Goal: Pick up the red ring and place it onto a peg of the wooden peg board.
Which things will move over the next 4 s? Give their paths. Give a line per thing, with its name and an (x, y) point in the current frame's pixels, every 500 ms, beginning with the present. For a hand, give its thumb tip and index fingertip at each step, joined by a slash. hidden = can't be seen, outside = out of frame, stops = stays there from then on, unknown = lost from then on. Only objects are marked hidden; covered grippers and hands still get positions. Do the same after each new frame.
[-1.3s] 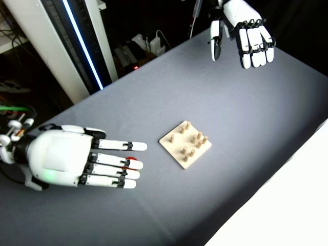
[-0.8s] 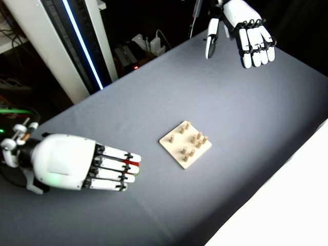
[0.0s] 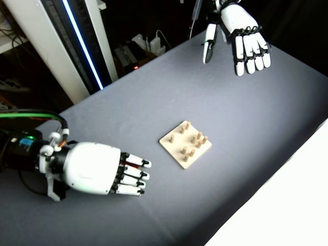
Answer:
red ring: (131, 165) hidden hidden hidden hidden hidden hidden hidden (172, 141)
left robot hand: (119, 161)/(151, 165) (121, 162)/(143, 167) (124, 157)/(141, 163) (143, 144)/(159, 146) (161, 135)/(176, 135) (164, 136)/(179, 135) (167, 135)/(184, 133) (165, 127)/(193, 121) (160, 118)/(200, 107)
right robot hand: (205, 64)/(240, 75) (203, 63)/(239, 76) (203, 63)/(239, 76) (204, 63)/(240, 75) (204, 61)/(241, 73) (204, 61)/(241, 73) (203, 62)/(240, 73) (203, 61)/(241, 72) (204, 59)/(244, 69)

